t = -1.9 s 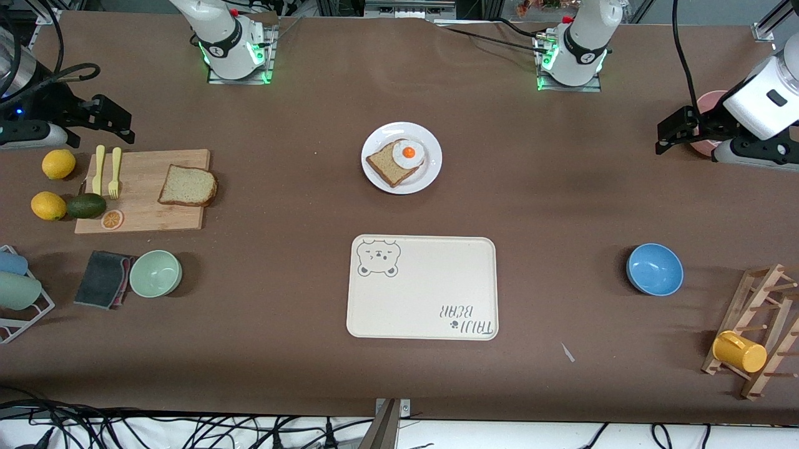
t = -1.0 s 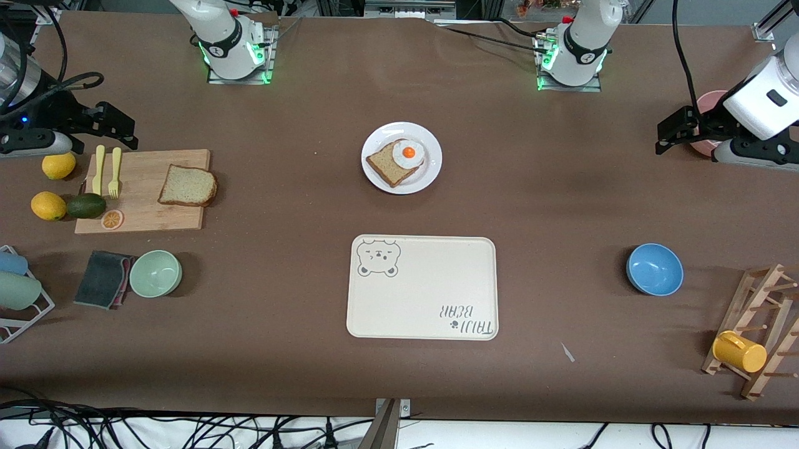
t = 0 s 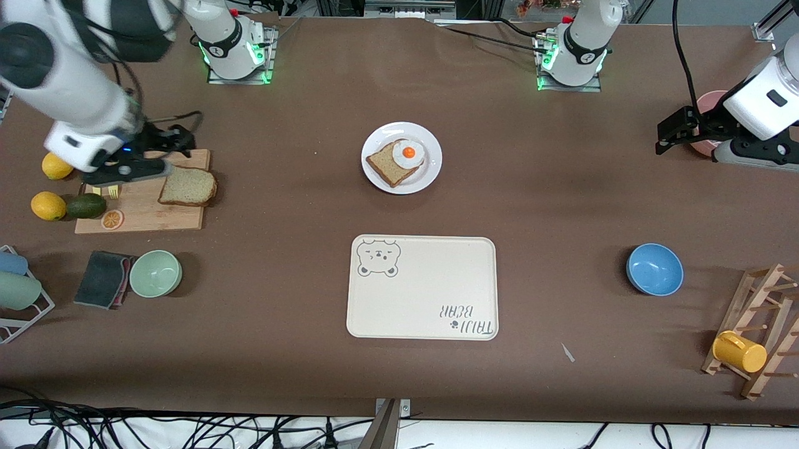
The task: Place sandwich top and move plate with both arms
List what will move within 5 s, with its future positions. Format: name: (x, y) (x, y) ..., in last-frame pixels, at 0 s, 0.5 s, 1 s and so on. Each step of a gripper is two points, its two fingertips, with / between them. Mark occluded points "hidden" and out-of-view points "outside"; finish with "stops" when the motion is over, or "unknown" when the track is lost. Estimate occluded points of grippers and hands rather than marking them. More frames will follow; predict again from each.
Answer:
plain bread slice: (187, 186) (187, 186) (185, 185) (184, 184) (182, 184) (182, 187) (175, 188) (198, 181) (235, 167) (315, 137) (370, 135)
robot's right gripper: (142, 161)/(187, 154) (184, 169)/(224, 168) (189, 164)/(224, 169) (181, 174)/(215, 178) (183, 177)/(215, 182) (186, 180)/(213, 184) (198, 185)/(202, 185) (207, 185)/(209, 185) (255, 152)/(257, 152) (335, 113)/(337, 113) (385, 113)/(387, 113)

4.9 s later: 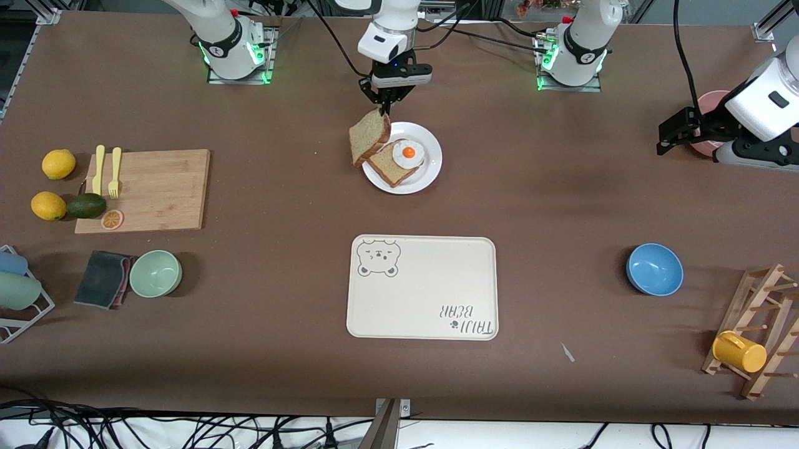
plain bread slice: (368, 136) (381, 133) (389, 137) (391, 140) (400, 143) (415, 147) stops
robot's left gripper: (658, 150)/(708, 157) (658, 150)/(708, 157) (658, 150)/(708, 157) (658, 150)/(708, 157) (658, 150)/(708, 157) (658, 150)/(708, 157) (651, 151)/(701, 158) (579, 157)/(620, 170) (505, 164)/(536, 178) (466, 182)/(488, 197) (435, 178)/(456, 193)
robot's right gripper: (382, 114)/(385, 113) (394, 110)/(396, 109) (402, 115)/(404, 115) (406, 118)/(408, 118) (400, 124)/(415, 123) (383, 127)/(417, 127) (326, 144)/(367, 141) (274, 140)/(317, 142) (196, 154)/(239, 160) (113, 144)/(158, 154) (79, 139)/(123, 152)

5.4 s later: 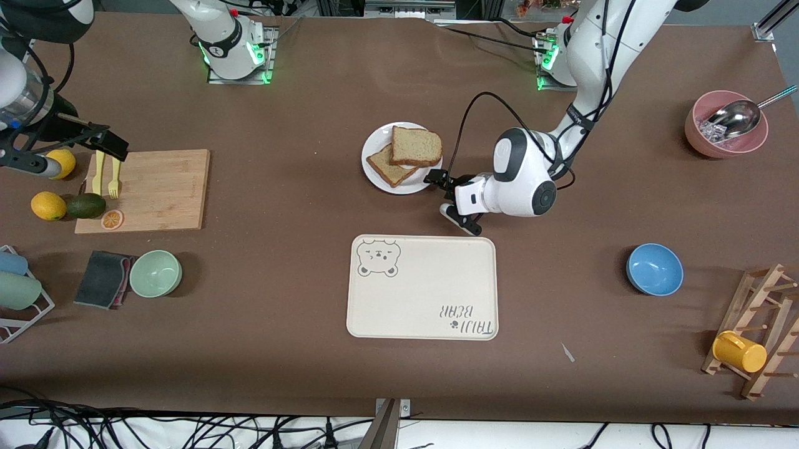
plain bread slice: (416, 147) (416, 147) (415, 147) (412, 146) (412, 149) (413, 158) (418, 186) (423, 235) (421, 267) (417, 273) (415, 273)
white round plate: (401, 158) (401, 158) (401, 158) (399, 158) (402, 164) (405, 173) (411, 203) (418, 254) (419, 286) (416, 291) (413, 291)
toasted bread slice: (393, 163) (393, 163) (393, 163) (392, 164) (395, 171) (397, 182) (403, 212) (412, 265) (415, 296) stops
robot's left gripper: (424, 178)/(444, 193) (415, 176)/(428, 188) (419, 178)/(423, 182) (419, 178)/(421, 180) (426, 181)/(427, 182) (429, 185)/(430, 186) (439, 214)/(440, 215) (452, 260)/(453, 261) (457, 296)/(458, 296) (445, 293)/(446, 293) (445, 293)/(450, 295)
robot's right gripper: (75, 143)/(121, 156) (86, 143)/(137, 154) (91, 145)/(139, 154) (82, 145)/(126, 148) (62, 139)/(110, 141) (60, 139)/(107, 141) (56, 148)/(105, 150) (53, 154)/(102, 156) (58, 164)/(106, 166) stops

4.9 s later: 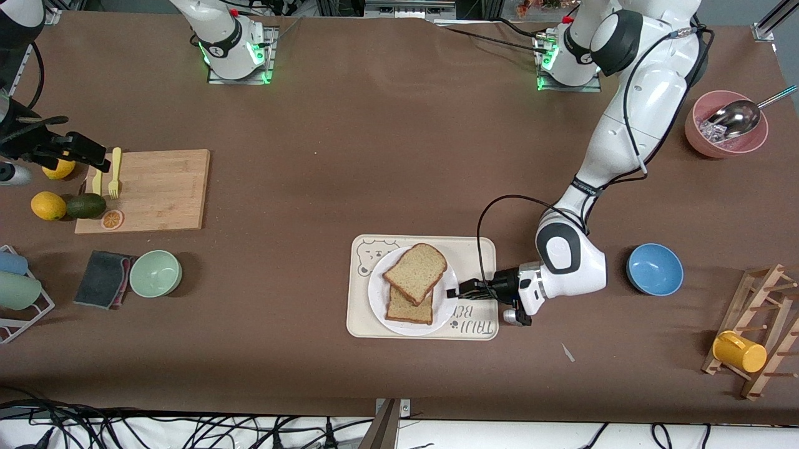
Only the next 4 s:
robot's left gripper: (445, 293)/(448, 294) (453, 298)/(465, 304) (466, 289)/(484, 297) (506, 269)/(533, 281) (552, 248)/(588, 261) (612, 189)/(661, 203) (667, 166)/(720, 171) (674, 155)/(728, 157) (672, 153)/(725, 155)

